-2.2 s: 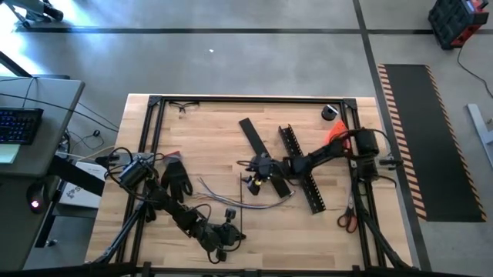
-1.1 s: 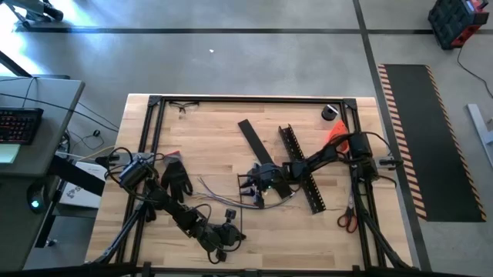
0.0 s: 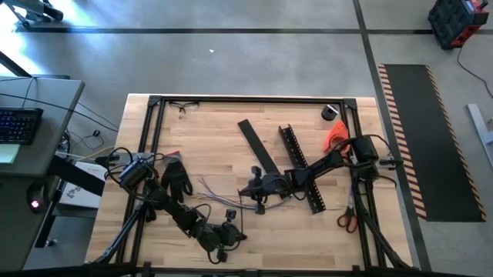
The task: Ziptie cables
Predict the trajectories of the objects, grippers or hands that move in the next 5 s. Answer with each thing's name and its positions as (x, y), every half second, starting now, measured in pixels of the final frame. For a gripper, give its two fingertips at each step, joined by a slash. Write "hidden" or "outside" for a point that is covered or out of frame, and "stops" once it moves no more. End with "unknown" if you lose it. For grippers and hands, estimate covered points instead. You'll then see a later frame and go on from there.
robot's left gripper: (247, 237)/(247, 237) (248, 238)/(248, 238) (246, 228)/(246, 228) stops
robot's right gripper: (239, 194)/(239, 194) (243, 197)/(243, 197) (247, 201)/(247, 201) (245, 201)/(245, 201) (246, 204)/(246, 204) (246, 204)/(246, 204) (246, 204)/(246, 204) (246, 204)/(246, 204) (245, 205)/(245, 205) stops

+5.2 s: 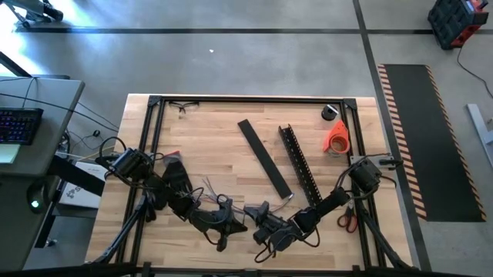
robot's left gripper: (247, 229)/(247, 229) (249, 231)/(249, 231) (247, 227)/(247, 227) (248, 224)/(248, 224) (248, 223)/(248, 223) (247, 224)/(247, 224) (247, 223)/(247, 223) (255, 223)/(255, 223) stops
robot's right gripper: (244, 209)/(244, 209) (245, 208)/(245, 208) (246, 210)/(246, 210) (244, 215)/(244, 215) (244, 222)/(244, 222) (245, 221)/(244, 218) (252, 227)/(253, 219) (259, 236)/(261, 227) (252, 230)/(255, 221) (247, 223)/(250, 217) (250, 222)/(250, 222)

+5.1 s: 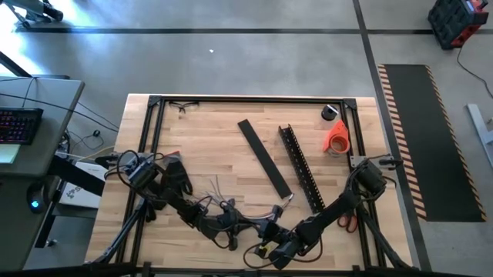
black zip tie: (245, 217) (245, 219) (246, 215) (243, 214) (243, 207) (244, 210) (246, 217) (248, 222) (251, 229) stops
robot's left gripper: (254, 224)/(254, 225) (249, 225)/(248, 233) (253, 217)/(253, 224) (250, 219)/(251, 227) (244, 221)/(245, 229) (252, 228)/(252, 234) (255, 224)/(255, 231) (258, 228)/(257, 234) stops
robot's right gripper: (250, 222)/(250, 222) (250, 221)/(250, 221) (248, 223)/(248, 223) (249, 222)/(249, 222) (248, 217)/(248, 217) (254, 221)/(254, 221) (257, 227)/(257, 227) (255, 232)/(255, 232) (255, 234)/(255, 234) (262, 238)/(262, 238) (275, 237)/(275, 237)

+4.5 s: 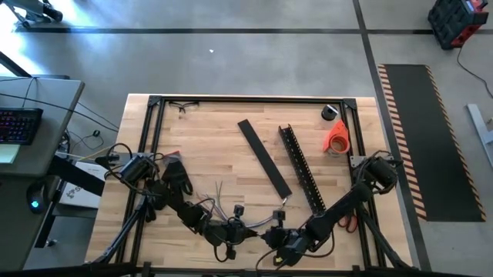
black zip tie: (253, 232) (253, 230) (253, 230) (252, 227) (254, 225) (256, 221) (255, 220) (253, 220) stops
robot's left gripper: (257, 233)/(257, 233) (257, 230)/(257, 230) (257, 231)/(257, 231) (257, 230)/(257, 231) (262, 203)/(262, 212) (260, 207)/(259, 216) (254, 210)/(253, 220) (251, 210)/(251, 220) (253, 212)/(253, 222) (256, 217)/(255, 226) (257, 222)/(257, 226)
robot's right gripper: (262, 238)/(262, 238) (275, 237)/(275, 237) (260, 236)/(261, 229) (259, 232)/(259, 231) (264, 204)/(264, 204) (267, 210)/(267, 210) (264, 231)/(266, 225) (262, 226)/(263, 223) (261, 220)/(261, 220) (257, 225)/(257, 225) (257, 226)/(257, 226)

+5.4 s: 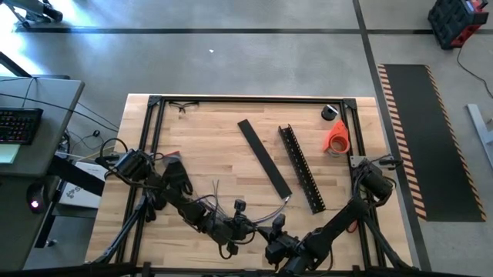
robot's right gripper: (258, 228)/(258, 228) (258, 230)/(258, 230) (258, 231)/(258, 231) (277, 237)/(277, 237) (254, 237)/(255, 228) (255, 229)/(255, 228) (270, 234)/(270, 234) (258, 239)/(258, 233) (255, 233)/(255, 230) stops

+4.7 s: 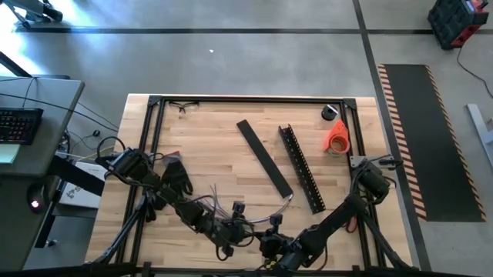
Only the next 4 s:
bundle of cables: (243, 218) (243, 218) (243, 217) (243, 217) (243, 217) (243, 216) (245, 209) (243, 206) (246, 212)
black zip tie: (248, 229) (248, 229) (248, 228) (248, 228) (248, 227) (249, 226) (246, 210) (248, 209) (256, 197)
robot's left gripper: (254, 226)/(252, 234) (255, 230)/(254, 233) (254, 229)/(254, 229) (253, 227)/(253, 227) (255, 232)/(255, 232) (255, 231)/(255, 231) (240, 209)/(239, 216) (227, 205)/(227, 211) (247, 230)/(248, 233)
robot's right gripper: (255, 233)/(255, 233) (254, 233)/(254, 233) (257, 233)/(257, 233) (262, 242)/(262, 241) (257, 237)/(257, 230) (258, 231)/(258, 231) (257, 225)/(257, 225) (264, 216)/(264, 216) (264, 208)/(264, 208)

